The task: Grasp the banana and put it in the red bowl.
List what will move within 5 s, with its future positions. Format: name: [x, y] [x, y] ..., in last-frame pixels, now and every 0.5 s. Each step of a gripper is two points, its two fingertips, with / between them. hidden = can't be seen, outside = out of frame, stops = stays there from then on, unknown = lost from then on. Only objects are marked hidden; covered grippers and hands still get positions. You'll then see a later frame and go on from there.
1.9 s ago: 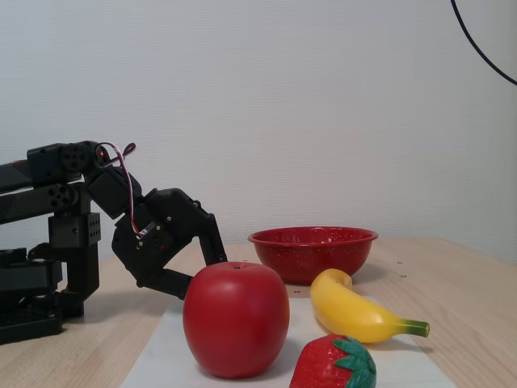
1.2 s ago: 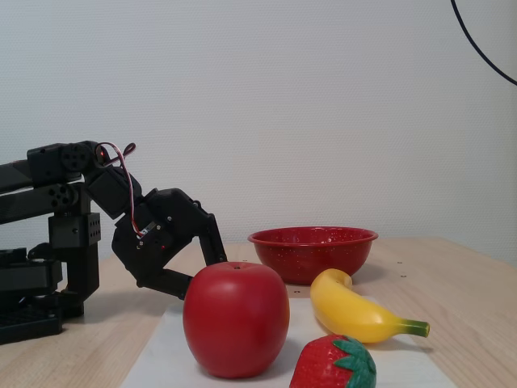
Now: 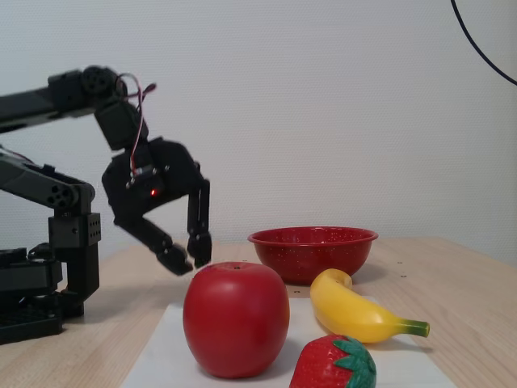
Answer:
yellow banana: [355, 310] [355, 310] [355, 310] [355, 310] [355, 310] [357, 311] [357, 311] [356, 311] [362, 310] stops
black robot gripper: [187, 272]/[202, 266] [204, 236]/[220, 231] [244, 217]/[260, 213] [260, 242]/[314, 230] [278, 259]/[358, 241] [296, 280]/[384, 261] [303, 295]/[387, 279] [303, 302]/[383, 290] [307, 306]/[370, 295] [308, 307]/[362, 298] [308, 304]/[362, 294]

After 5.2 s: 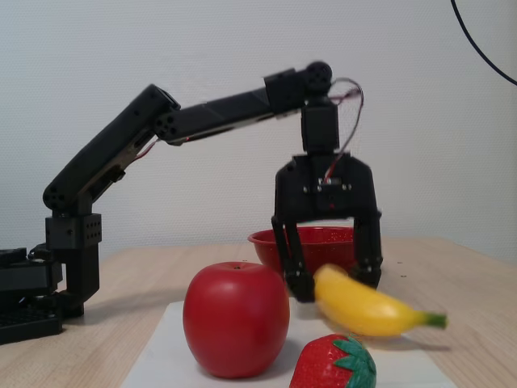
yellow banana: [365, 305] [352, 215] [322, 154] [307, 145] [317, 192] [310, 209] [303, 226] [300, 233] stops
black robot gripper: [308, 302]/[362, 292] [295, 232]/[349, 209] [269, 182]/[317, 151] [262, 171]/[291, 146] [275, 211]/[301, 192] [275, 190]/[294, 175] [275, 169]/[288, 159] [262, 167]/[272, 158] [239, 177]/[250, 168] [247, 218]/[258, 206] [253, 264]/[266, 254]

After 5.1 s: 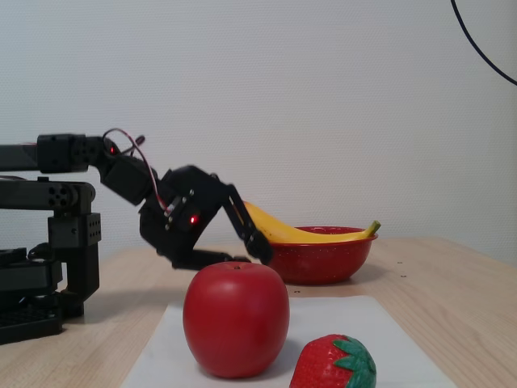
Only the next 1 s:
black robot gripper: [254, 273]/[267, 264] [223, 306]/[238, 295] [215, 309]/[229, 298]

